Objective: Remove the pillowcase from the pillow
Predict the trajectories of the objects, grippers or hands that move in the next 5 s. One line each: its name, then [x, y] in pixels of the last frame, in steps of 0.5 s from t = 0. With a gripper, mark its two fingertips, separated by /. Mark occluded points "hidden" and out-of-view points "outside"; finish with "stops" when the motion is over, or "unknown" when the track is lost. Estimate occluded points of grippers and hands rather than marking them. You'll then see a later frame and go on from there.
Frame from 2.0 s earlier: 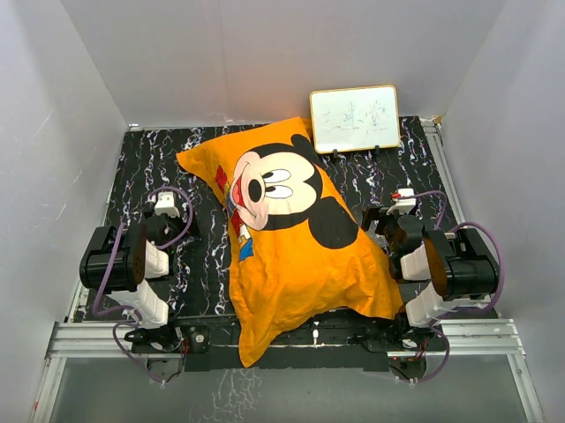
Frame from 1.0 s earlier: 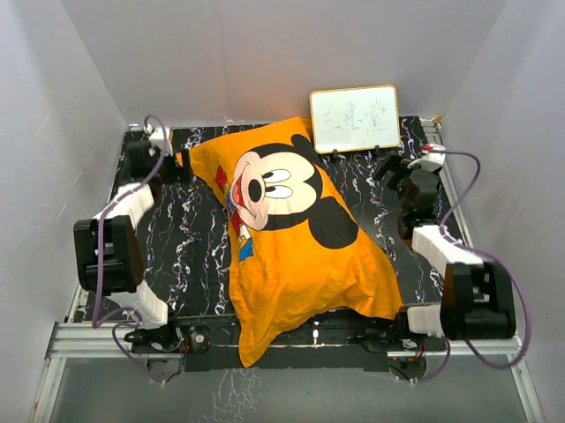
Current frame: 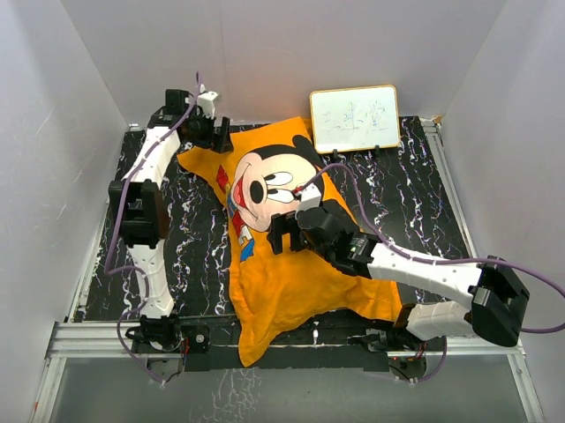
orange Mickey Mouse pillowcase: [288, 231] [291, 230] [279, 213] [261, 198] [260, 197] [253, 199] [251, 199] [257, 193] [240, 182] [237, 186] [253, 199]
white pillow: hidden hidden hidden hidden hidden hidden hidden hidden hidden [237, 187] [253, 198]
robot's left gripper: [211, 142]/[233, 149] [224, 153]/[233, 156] [191, 181]/[192, 181] [168, 200]/[170, 200] [164, 199]/[165, 200] [137, 205]/[165, 212] [143, 235]/[167, 244] [158, 224]/[159, 224] [134, 159]/[135, 159] [108, 101]/[110, 102] [183, 118]/[203, 126]
robot's right gripper: [268, 236]/[297, 227] [289, 233]/[319, 230] [296, 210]/[325, 207] [295, 171]/[325, 167] [338, 215]/[370, 216] [327, 244]/[356, 247] [326, 252]/[348, 253] [338, 232]/[340, 232] [337, 185]/[339, 185] [349, 140]/[351, 140] [329, 179]/[330, 180]

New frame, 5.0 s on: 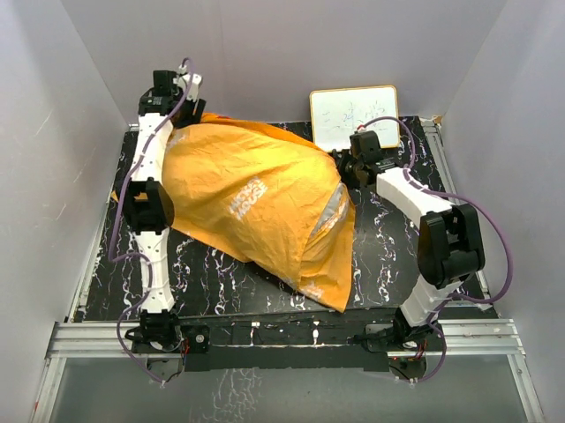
orange Mickey Mouse pillowcase: [254, 199] [239, 202] [229, 200] [227, 202] [227, 203] [224, 201] [222, 201] [222, 201] [222, 201] [222, 201] [223, 195]
white pillow: [254, 197] [243, 201] [231, 197] [230, 199] [229, 199] [227, 197] [226, 196] stops
robot's left gripper: [180, 121]/[198, 128] [276, 130]/[293, 158] [283, 178]/[294, 195] [274, 168]/[288, 187] [286, 184]/[298, 211] [293, 197]/[301, 216] [284, 183]/[288, 192] [284, 165]/[288, 171] [287, 181]/[302, 208] [301, 184]/[313, 205] [300, 154]/[303, 167]
robot's right gripper: [329, 181]/[330, 182] [312, 164]/[316, 166] [337, 158]/[357, 172] [309, 204]/[329, 214] [304, 212]/[318, 220] [314, 223]/[328, 231] [310, 217]/[325, 226] [310, 204]/[325, 212] [308, 210]/[321, 218] [313, 225]/[322, 232] [315, 230]/[325, 237]

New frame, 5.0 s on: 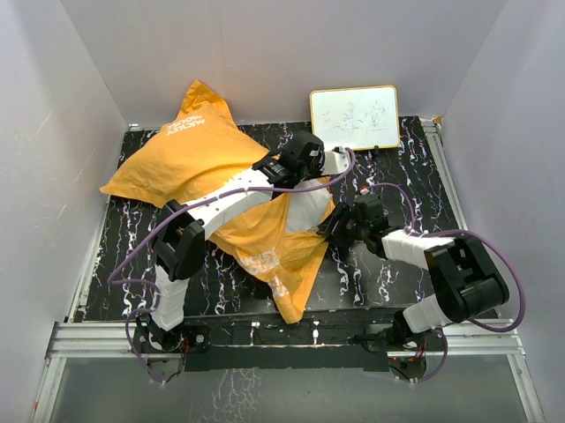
orange Mickey Mouse pillowcase: [223, 196] [223, 191] [222, 195] [219, 197] [222, 195] [221, 193] [224, 196] [248, 149] [260, 115] [251, 125] [246, 137]
white pillow: [228, 192] [229, 188] [228, 190] [224, 193] [225, 190] [224, 188] [228, 188] [252, 139] [262, 102] [250, 113] [244, 127]
robot's left gripper: [300, 154]/[303, 166] [293, 150]/[293, 151] [275, 161]/[275, 162] [270, 169]/[271, 171] [252, 163]/[267, 185] [252, 172]/[269, 197] [267, 192]/[268, 193] [285, 122]/[286, 123] [274, 47]/[276, 48] [230, 72]/[233, 73] [193, 95]/[233, 117]
robot's right gripper: [315, 230]/[325, 237] [322, 203]/[337, 212] [306, 188]/[323, 195] [290, 205]/[307, 207] [283, 179]/[284, 179] [269, 167]/[270, 168] [277, 155]/[288, 159] [296, 186]/[318, 193] [275, 127]/[302, 126] [288, 66]/[290, 65] [289, 73]/[291, 73]

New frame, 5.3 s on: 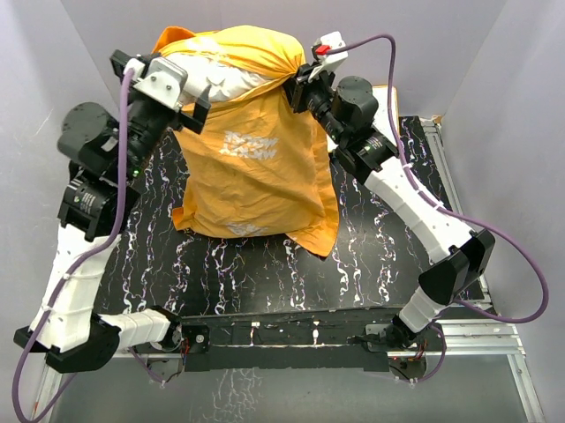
orange Mickey Mouse pillowcase: [249, 137] [244, 139] [243, 142] [245, 152] [244, 154] [243, 157] [244, 160] stops
white pillow: [247, 128] [243, 131] [243, 133] [244, 138] [242, 142] [241, 147] [241, 152] [246, 153] [246, 152] [245, 151] [243, 156]
robot's left gripper: [162, 54]/[211, 83] [194, 41]/[232, 78] [176, 14]/[222, 47] [176, 13]/[224, 43] [209, 55]/[236, 86] [218, 100]/[220, 102] [228, 112]/[230, 113] [238, 111]/[240, 112] [239, 109]/[241, 110] [237, 102]/[239, 103] [228, 89]/[236, 95]
robot's right gripper: [280, 75]/[283, 74] [268, 79]/[270, 77] [272, 89]/[274, 87] [276, 93]/[278, 91] [278, 93]/[279, 91] [276, 98]/[278, 96] [322, 89]/[350, 76] [275, 162]/[294, 116] [217, 166]/[233, 126] [205, 140]/[224, 112] [218, 148]/[220, 145]

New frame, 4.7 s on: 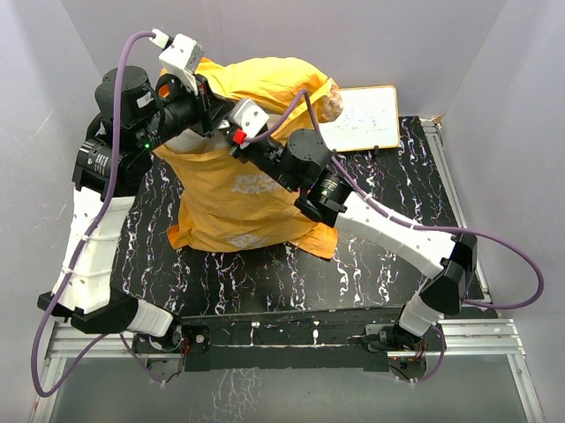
orange Mickey Mouse pillowcase: [247, 157] [245, 165] [249, 164] [252, 164] [253, 163] [256, 169] [258, 185] [259, 189] [259, 186] [262, 182] [266, 178]
white pillow: [245, 150] [242, 159] [247, 158] [249, 157] [249, 155] [253, 161] [256, 179] [256, 185] [259, 181] [266, 174] [274, 165]
robot's left gripper: [235, 103]/[237, 104] [220, 86]/[229, 95] [214, 108]/[234, 134] [220, 85]/[240, 109] [211, 51]/[227, 64] [217, 69]/[230, 79] [245, 119]/[259, 132] [248, 125]/[261, 136] [242, 124]/[261, 140] [204, 116]/[238, 138] [191, 155]/[223, 176]
robot's right gripper: [212, 122]/[215, 118] [224, 158]/[226, 155] [241, 148]/[243, 145] [238, 156]/[239, 153] [240, 168]/[241, 165] [256, 186]/[257, 184] [261, 204]/[271, 166] [252, 207]/[252, 160] [245, 201]/[246, 180] [264, 155]/[265, 153] [284, 134]/[286, 132]

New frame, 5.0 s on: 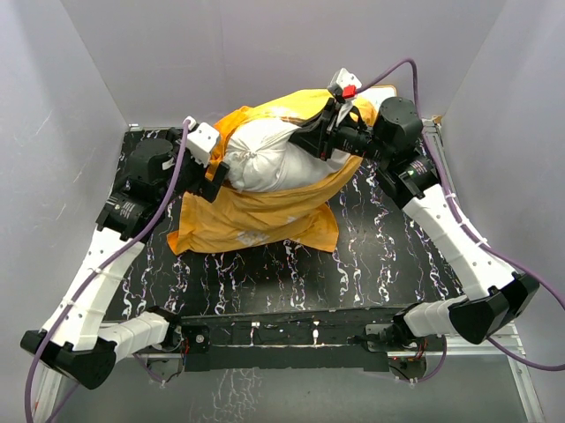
orange Mickey Mouse pillowcase: [267, 178] [267, 171] [254, 173] [253, 175] [253, 178] [254, 180] [253, 181] [255, 187] [254, 197] stops
white pillow: [275, 165] [275, 153] [255, 161] [254, 165] [253, 169] [254, 173] [253, 173] [256, 176] [259, 175] [259, 166] [257, 170]
robot's left gripper: [191, 154]/[223, 175] [175, 126]/[213, 159] [225, 106]/[248, 144] [221, 135]/[238, 174] [231, 156]/[233, 159] [228, 160]/[230, 163] [227, 166]/[228, 169] [222, 182]/[223, 186] [216, 165]/[217, 169] [212, 144]/[214, 148] [219, 155]/[221, 159]
robot's right gripper: [285, 134]/[286, 131] [281, 113]/[283, 112] [235, 127]/[237, 125] [224, 143]/[224, 141] [231, 152]/[239, 132] [264, 132]/[281, 107] [277, 115]/[284, 109] [306, 100]/[310, 99] [325, 132]/[329, 132] [332, 79]/[362, 68] [245, 157]/[256, 114]

